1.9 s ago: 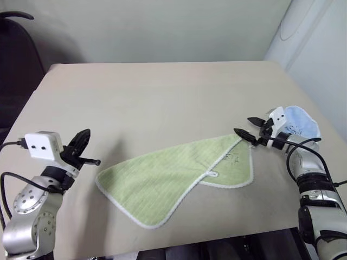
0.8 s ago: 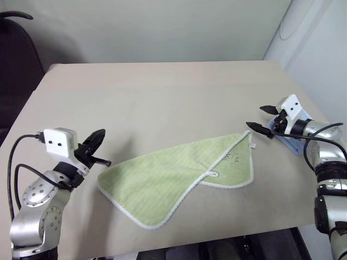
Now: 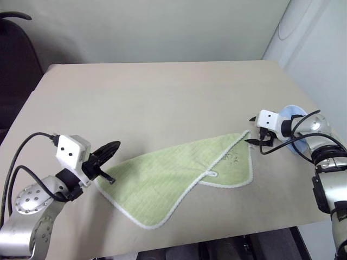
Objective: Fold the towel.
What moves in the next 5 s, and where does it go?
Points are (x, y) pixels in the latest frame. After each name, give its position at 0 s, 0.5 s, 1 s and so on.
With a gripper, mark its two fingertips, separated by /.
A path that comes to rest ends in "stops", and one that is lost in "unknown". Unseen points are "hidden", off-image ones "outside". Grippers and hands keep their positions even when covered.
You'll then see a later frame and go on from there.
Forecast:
green towel: (175, 175) (175, 175) (173, 175) (172, 176) (171, 177) (170, 152) (169, 121) (167, 90) (160, 95) (159, 113) (160, 129)
left gripper: (118, 142)/(120, 142) (124, 151)/(126, 151) (145, 187)/(148, 211) (152, 206)/(152, 225) (158, 226)/(157, 240) (138, 171)/(138, 176) (114, 101)/(115, 104) (89, 31)/(92, 32) (78, 72)/(81, 73) (83, 99)/(85, 100) (90, 117)/(92, 118)
right gripper: (245, 140)/(249, 120) (247, 133)/(248, 129) (247, 132)/(248, 129) (249, 133)/(250, 130) (251, 134)/(252, 131) (252, 117)/(254, 114) (254, 97)/(256, 94) (256, 76)/(258, 73) (257, 87)/(259, 83) (245, 100)/(248, 96) (232, 109)/(234, 106)

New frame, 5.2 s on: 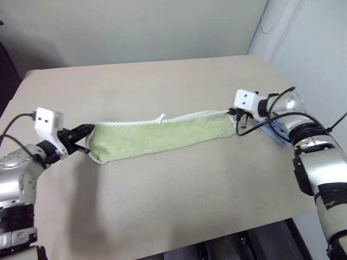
green towel: (160, 135) (161, 135) (161, 135) (161, 134) (161, 134) (156, 136) (162, 135) (171, 132) (177, 131) (171, 134) (170, 135)
left gripper: (93, 125)/(95, 126) (93, 127)/(101, 129) (87, 130)/(104, 135) (78, 122)/(102, 127) (87, 107)/(113, 114) (105, 107)/(130, 114) (107, 108)/(132, 115) (108, 109)/(133, 117) (109, 110)/(134, 118) (111, 111)/(135, 119) (101, 121)/(124, 124)
right gripper: (227, 113)/(229, 109) (223, 114)/(229, 103) (224, 113)/(235, 92) (232, 110)/(243, 95) (236, 118)/(243, 131) (221, 115)/(227, 129) (223, 114)/(228, 123) (231, 115)/(234, 118) (226, 120)/(228, 121) (199, 136)/(200, 133) (192, 138)/(194, 132)

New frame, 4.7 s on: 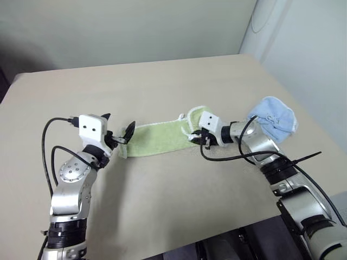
green towel: (170, 135) (170, 135) (170, 135) (172, 135) (175, 135) (175, 135) (171, 133) (177, 131) (183, 129) (186, 128) (185, 126)
left gripper: (111, 113)/(135, 121) (94, 126)/(116, 127) (78, 139)/(98, 133) (110, 154)/(122, 149) (133, 146)/(140, 142) (134, 141)/(137, 138) (132, 138)/(133, 136) (163, 131)/(165, 131) (194, 124)/(197, 125) (202, 110)/(215, 111) (172, 104)/(180, 105)
right gripper: (190, 141)/(191, 133) (194, 136)/(196, 132) (197, 131)/(200, 131) (196, 117)/(199, 116) (196, 109)/(199, 109) (197, 109)/(200, 109) (201, 107)/(203, 107) (215, 102)/(218, 102) (230, 97)/(232, 97) (232, 95)/(234, 95) (207, 93)/(210, 93)

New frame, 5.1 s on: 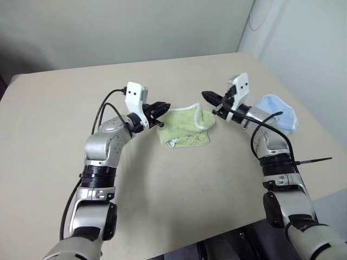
green towel: (185, 126) (184, 129) (183, 128) (183, 128) (183, 128) (188, 128) (181, 121) (87, 133) (30, 151) (29, 157) (29, 156)
left gripper: (165, 103)/(170, 105) (177, 128)/(178, 129) (149, 104)/(151, 103) (121, 132)/(124, 131) (158, 127)/(164, 122) (172, 130)/(177, 127) (168, 123)/(171, 122) (76, 138)/(78, 135) (20, 160)/(24, 154) (32, 158)/(44, 155) (74, 138)/(101, 144)
right gripper: (202, 93)/(204, 92) (187, 129)/(189, 128) (195, 116)/(201, 110) (201, 121)/(211, 119) (208, 103)/(221, 100) (211, 102)/(226, 100) (211, 102)/(226, 100) (207, 103)/(221, 102) (201, 106)/(215, 104) (199, 111)/(213, 106) (204, 121)/(216, 111)

